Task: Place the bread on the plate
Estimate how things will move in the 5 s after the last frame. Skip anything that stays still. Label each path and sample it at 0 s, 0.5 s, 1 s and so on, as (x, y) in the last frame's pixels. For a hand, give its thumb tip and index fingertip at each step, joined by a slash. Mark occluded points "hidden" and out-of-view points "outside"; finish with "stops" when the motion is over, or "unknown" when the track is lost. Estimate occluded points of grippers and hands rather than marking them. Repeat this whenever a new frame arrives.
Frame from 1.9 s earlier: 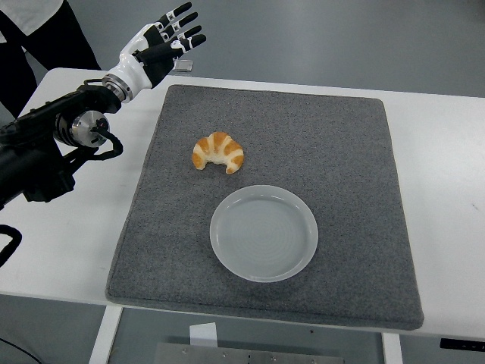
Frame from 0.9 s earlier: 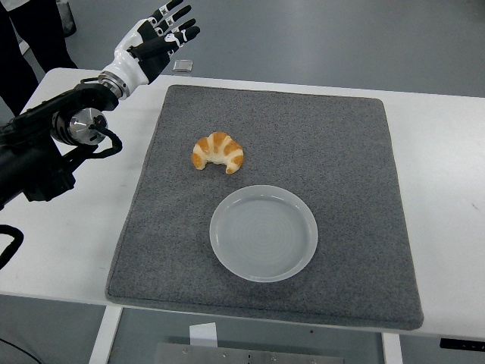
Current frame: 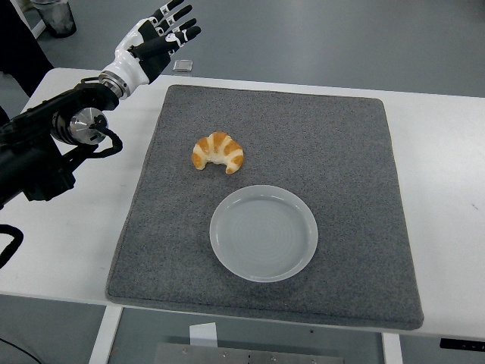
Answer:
croissant bread: (217, 152) (217, 152) (217, 152) (217, 152) (217, 152) (217, 152) (217, 152) (217, 152) (221, 144) (218, 134) hidden
black and white robot hand: (200, 30)/(183, 0) outside (271, 15)/(273, 0) (240, 89)/(257, 48) (220, 147)/(246, 91) (221, 168)/(243, 115) (223, 169)/(242, 118) (225, 167)/(241, 118) (229, 159)/(241, 132) (226, 148)/(238, 127) (212, 64)/(225, 53)

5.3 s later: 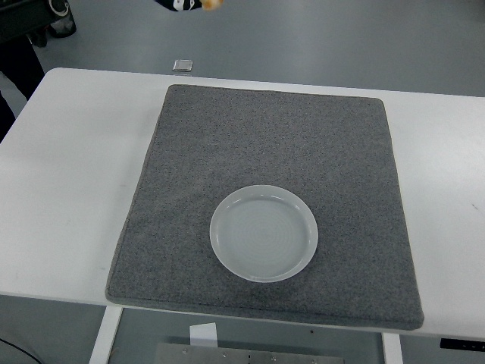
croissant bread: hidden hidden (303, 119) (270, 192) (256, 226) (264, 233) (264, 228) (263, 225) (263, 215) (266, 214) (270, 214)
black and white robot hand: (202, 4)/(215, 0) (296, 48)/(326, 32) (307, 140)/(342, 118) (273, 206)/(302, 190) (257, 237)/(284, 223) (268, 244)/(293, 229) (269, 240)/(293, 223) (269, 239)/(293, 218) (269, 233)/(305, 186) (280, 216)/(314, 156) (293, 148)/(308, 80)

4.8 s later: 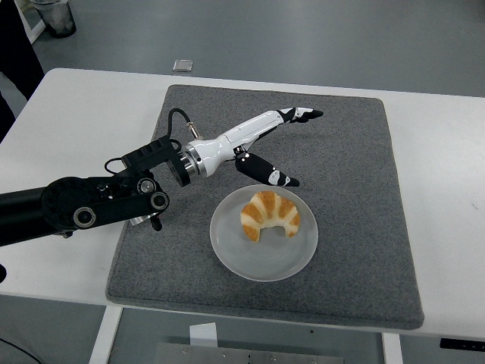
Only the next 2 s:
black and white robot hand: (299, 184)/(323, 114) (283, 91)/(285, 26) (239, 29)/(227, 2) (205, 29)/(193, 2) (186, 40)/(173, 7)

